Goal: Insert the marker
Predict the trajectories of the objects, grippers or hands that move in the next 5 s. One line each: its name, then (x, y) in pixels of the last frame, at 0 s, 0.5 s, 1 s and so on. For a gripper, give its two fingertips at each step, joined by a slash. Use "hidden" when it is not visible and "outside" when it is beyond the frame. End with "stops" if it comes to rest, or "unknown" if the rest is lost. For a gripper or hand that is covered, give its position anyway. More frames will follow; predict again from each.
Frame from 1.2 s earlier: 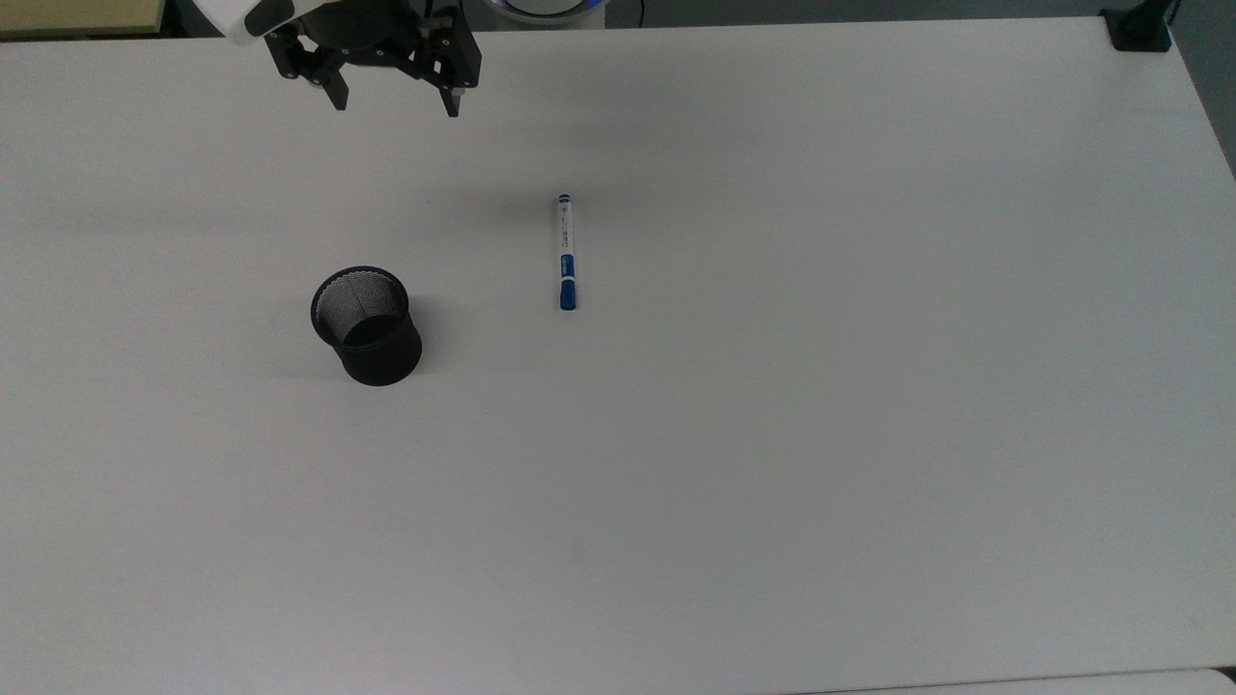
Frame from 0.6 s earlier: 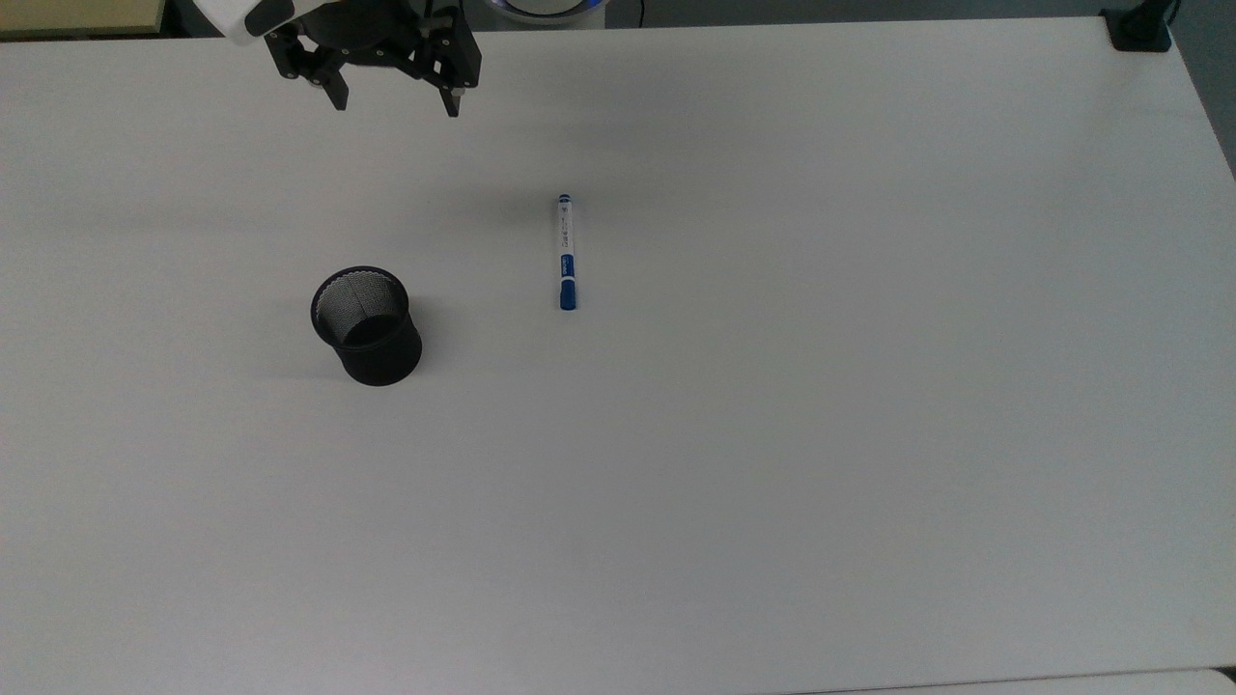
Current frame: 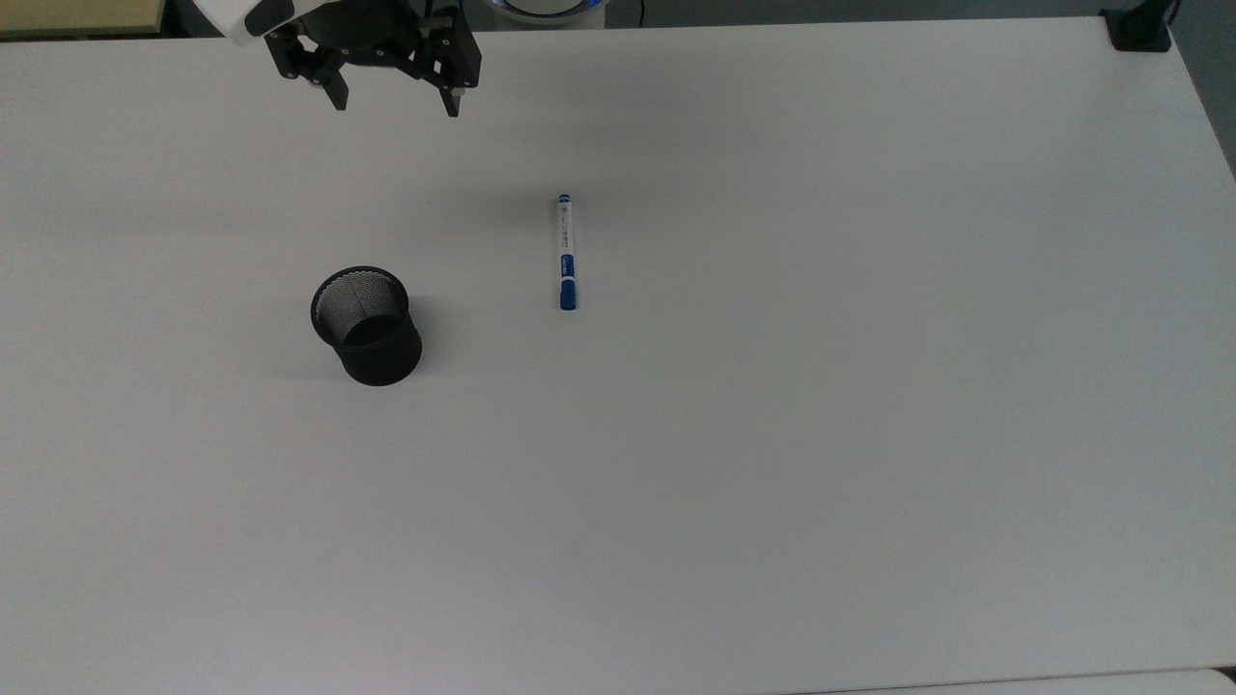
gripper: (349, 101)/(450, 107) (352, 104)/(452, 110) (376, 125)/(473, 129) (467, 222)/(556, 218) (522, 292)/(603, 290) (544, 317)/(612, 314) (556, 325)/(612, 324) (569, 319)/(619, 317) (565, 285)/(614, 278) (553, 259)/(602, 251) (556, 264)/(593, 257)

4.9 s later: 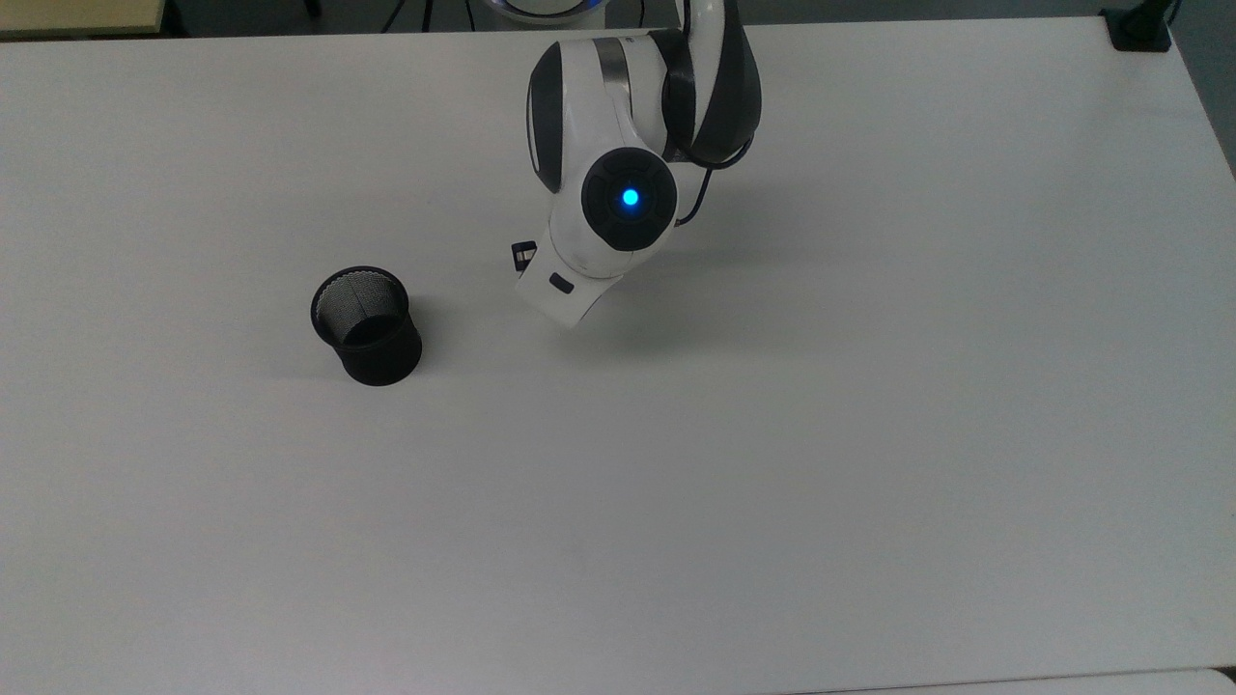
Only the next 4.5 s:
blue and white marker: hidden hidden hidden (514, 237) (401, 228) (324, 244) (313, 290) (349, 324) (356, 329) (364, 332)
gripper: (555, 261)/(594, 255) (565, 269)/(585, 266) (567, 270)/(582, 267) (505, 260)/(521, 259) (383, 231)/(402, 232) (291, 264)/(311, 266) (279, 307)/(298, 310) (330, 343)/(348, 346) (305, 332)/(371, 346) (303, 274)/(397, 294)

